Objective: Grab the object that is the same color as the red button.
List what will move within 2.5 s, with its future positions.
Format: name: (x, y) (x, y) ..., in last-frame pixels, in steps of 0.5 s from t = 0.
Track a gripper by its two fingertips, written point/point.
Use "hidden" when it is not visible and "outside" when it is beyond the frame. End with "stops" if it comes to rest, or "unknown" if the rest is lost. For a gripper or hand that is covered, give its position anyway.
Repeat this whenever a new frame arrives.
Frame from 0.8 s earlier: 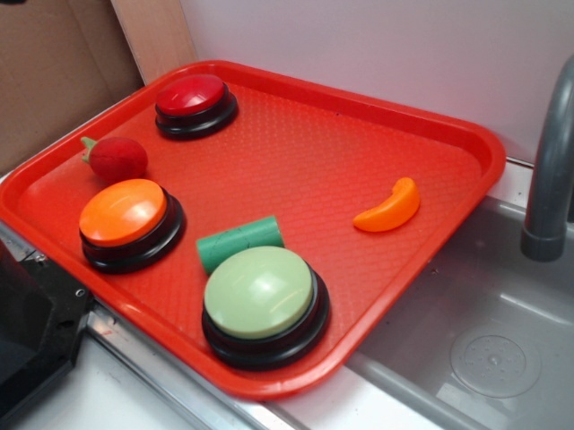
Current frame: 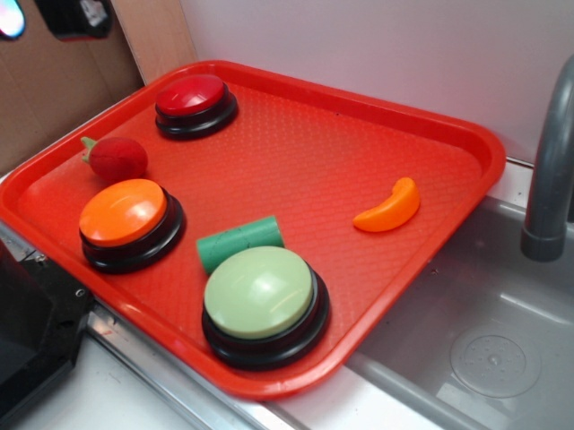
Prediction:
red plush strawberry: (116, 159) (116, 159) (115, 159) (112, 156) (106, 135) (122, 47)
robot's right gripper: (14, 44)/(83, 44) (59, 105)/(131, 91) (75, 153)/(140, 138) (85, 174)/(144, 161) (89, 155)/(135, 147) (127, 50)/(169, 51)

